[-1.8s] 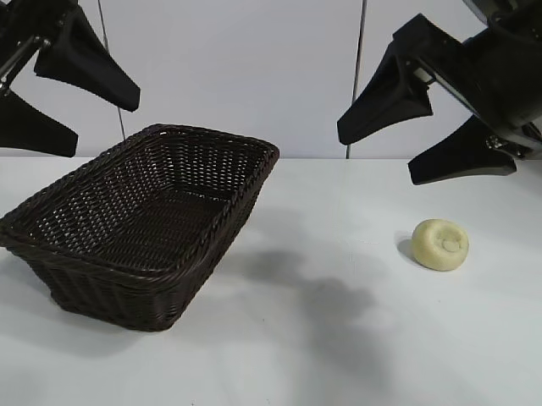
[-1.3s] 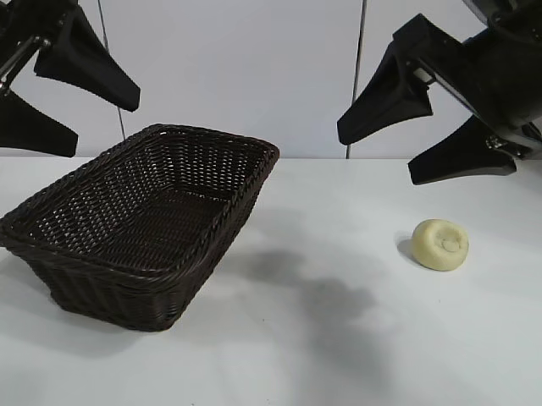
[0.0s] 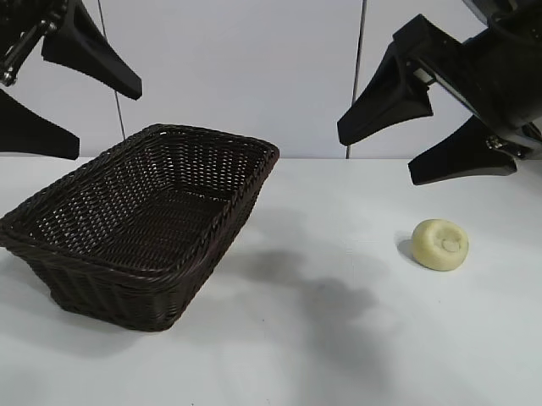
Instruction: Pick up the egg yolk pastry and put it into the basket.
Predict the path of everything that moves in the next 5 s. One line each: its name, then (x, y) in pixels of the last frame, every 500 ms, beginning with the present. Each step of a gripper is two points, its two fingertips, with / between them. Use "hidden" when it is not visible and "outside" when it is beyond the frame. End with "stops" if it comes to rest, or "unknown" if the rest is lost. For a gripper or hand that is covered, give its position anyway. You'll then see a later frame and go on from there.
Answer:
dark wicker basket: (144, 223) (144, 223) (144, 223) (144, 223) (144, 223) (144, 223) (144, 223) (162, 217) (180, 211) (194, 200) (203, 181)
left gripper: (139, 90)/(77, 150) (112, 82)/(35, 154) (100, 110)/(18, 185) (99, 168)/(21, 237) (98, 225)/(24, 289) (108, 248)/(42, 312) (114, 246)/(51, 312) (108, 235)/(64, 283) (102, 223)/(77, 255) (97, 206)/(83, 226) (94, 183)/(79, 196)

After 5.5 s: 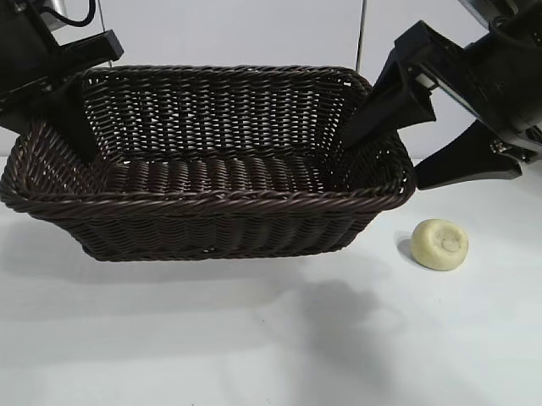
dark wicker basket: (212, 162) (216, 187) (220, 212) (224, 237) (224, 242) stops
left gripper: (91, 161)/(75, 167) (102, 182)/(85, 187) (113, 204)/(95, 206) (124, 226)/(105, 226) (148, 216)/(83, 224) (130, 178)/(62, 192) outside outside outside outside outside

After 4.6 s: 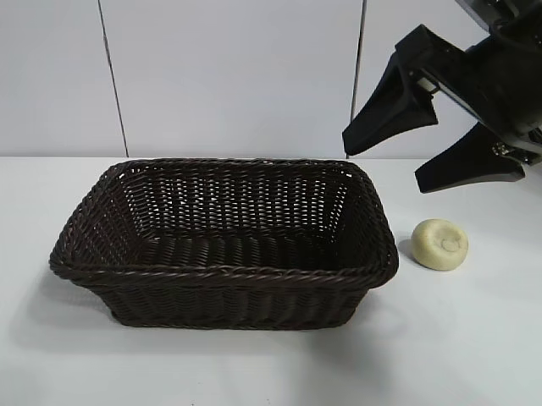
right gripper: (346, 145)/(418, 182) (345, 145)/(418, 183) (345, 145)/(418, 184) (344, 147)/(417, 185) (344, 144)/(417, 183) (357, 136)/(432, 178) (402, 146)/(480, 177) (447, 157)/(528, 177) (443, 184)/(517, 205) (419, 217)/(483, 244) (425, 222)/(468, 237)

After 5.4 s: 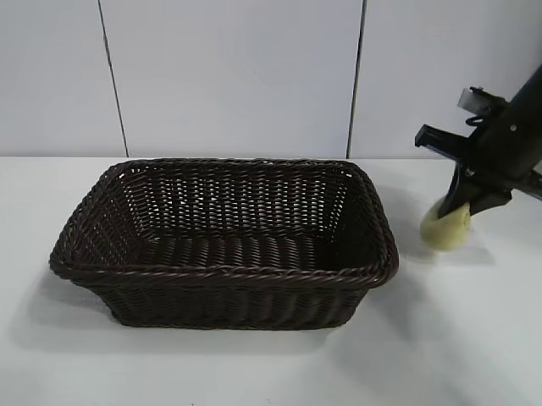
pale yellow egg yolk pastry: (445, 224) (391, 180) (337, 135) (292, 128) (260, 170) (229, 211) (228, 228) (227, 244) (227, 250) stops
right gripper: (440, 217)/(462, 215) (385, 172)/(410, 169) (330, 127)/(358, 123) (285, 121)/(314, 117) (253, 163)/(280, 161) (223, 203)/(249, 202) (243, 172)/(289, 173) (262, 141)/(329, 145) (365, 129)/(440, 130) (477, 132)/(526, 131) outside

